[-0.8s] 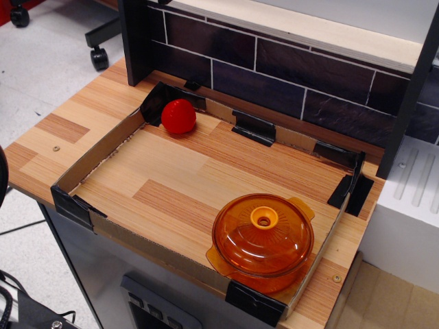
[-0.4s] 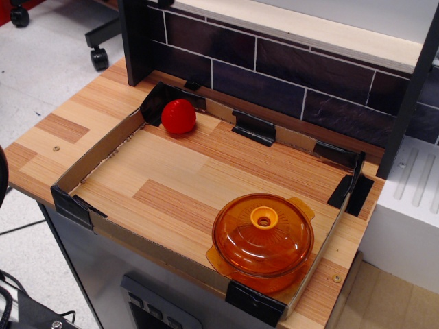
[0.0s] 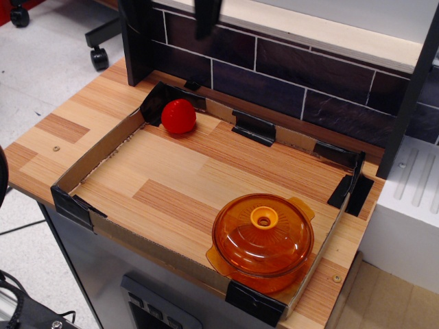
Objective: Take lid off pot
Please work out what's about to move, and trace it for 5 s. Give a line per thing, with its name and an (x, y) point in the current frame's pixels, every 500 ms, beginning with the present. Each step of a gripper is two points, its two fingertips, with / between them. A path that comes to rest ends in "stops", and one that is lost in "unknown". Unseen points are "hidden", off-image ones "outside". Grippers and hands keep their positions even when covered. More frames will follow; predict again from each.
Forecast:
orange transparent pot lid: (263, 234) (263, 234) (263, 234) (263, 234) (263, 234) (263, 234) (263, 234) (263, 235) (262, 224) (240, 198) (207, 177)
black robot gripper: (136, 29)/(202, 38) (170, 88)/(235, 102) (203, 148)/(269, 165) (224, 185)/(288, 205) (235, 209)/(298, 231) (234, 219)/(290, 240) (233, 230)/(283, 249) (236, 239)/(275, 254) (236, 230)/(267, 239) (213, 202)/(244, 210) (181, 180)/(209, 187)

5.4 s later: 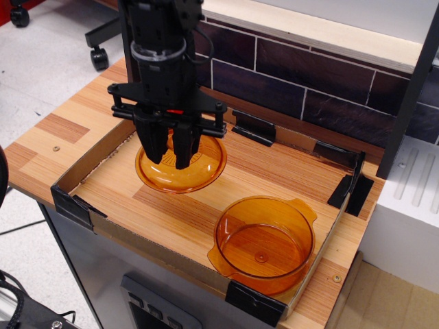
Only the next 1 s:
orange transparent pot lid: (180, 160) (176, 169) (172, 179)
black robot gripper: (156, 162)/(182, 169) (149, 161)/(186, 170) (143, 160)/(190, 171)

